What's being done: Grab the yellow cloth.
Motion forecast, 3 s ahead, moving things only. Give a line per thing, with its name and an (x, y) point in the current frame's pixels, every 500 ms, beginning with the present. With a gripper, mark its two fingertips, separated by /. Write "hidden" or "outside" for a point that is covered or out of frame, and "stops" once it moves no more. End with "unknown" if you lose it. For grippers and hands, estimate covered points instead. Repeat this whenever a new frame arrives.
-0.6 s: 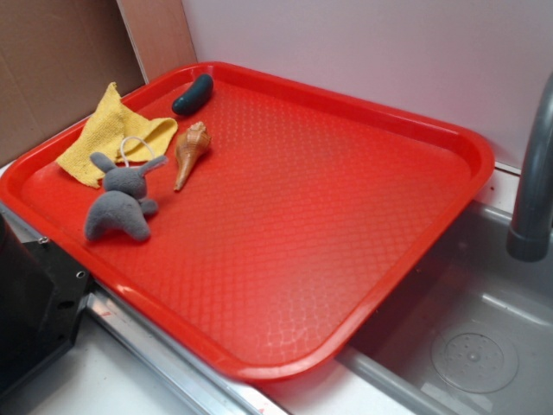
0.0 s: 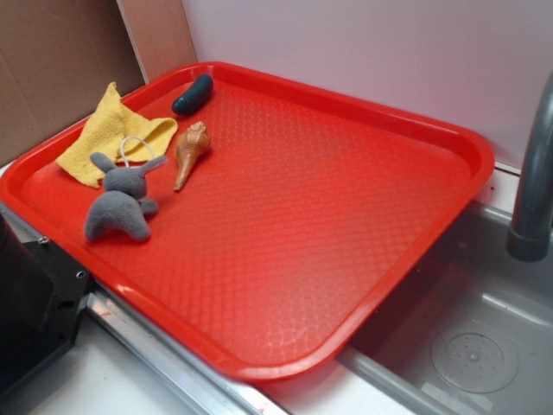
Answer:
yellow cloth: (113, 139) (113, 140) (113, 140) (114, 141) (117, 144) (121, 147) (123, 149)
robot's right gripper: outside (23, 14)/(89, 5) (55, 56)/(115, 45) (81, 104)/(135, 96) (121, 144)/(173, 128) (138, 149)/(173, 132) (141, 129)/(161, 124)

